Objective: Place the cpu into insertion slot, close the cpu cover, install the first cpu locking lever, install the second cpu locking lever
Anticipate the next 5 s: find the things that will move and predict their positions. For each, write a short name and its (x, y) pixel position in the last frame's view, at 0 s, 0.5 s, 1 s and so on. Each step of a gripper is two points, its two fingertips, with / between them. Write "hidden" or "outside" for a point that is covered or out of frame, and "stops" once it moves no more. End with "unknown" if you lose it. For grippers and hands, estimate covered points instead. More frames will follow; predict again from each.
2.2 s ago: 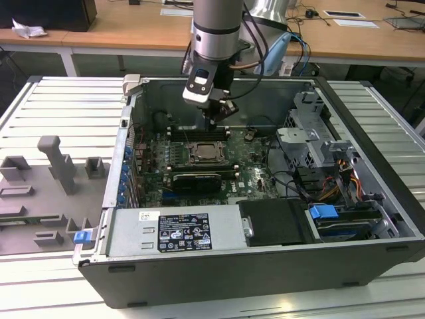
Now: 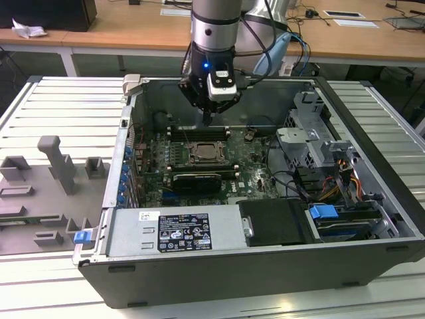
gripper: (207, 126)/(207, 126) (207, 127)/(207, 127) (208, 128)/(208, 127) (208, 128)/(208, 128) (207, 129)/(207, 129) (196, 129)/(196, 129) (187, 130)/(187, 130) (180, 131)/(180, 131) (175, 131)/(175, 131) (174, 128)/(174, 128) (185, 126)/(184, 126)

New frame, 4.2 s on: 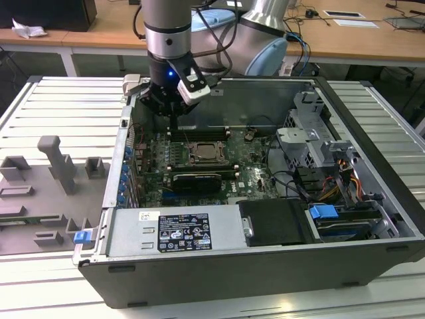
metal CPU locking lever: (186, 136) (191, 136) (196, 137) (202, 137) stops
gripper: (175, 131)/(174, 131) (175, 127)/(175, 127) (189, 126)/(189, 126) (199, 127)/(199, 127) (200, 127)/(200, 127) (201, 130)/(201, 130) (201, 132)/(201, 132) (202, 133)/(202, 133) (205, 134)/(205, 134) (207, 134)/(207, 134) (209, 136)/(209, 136)

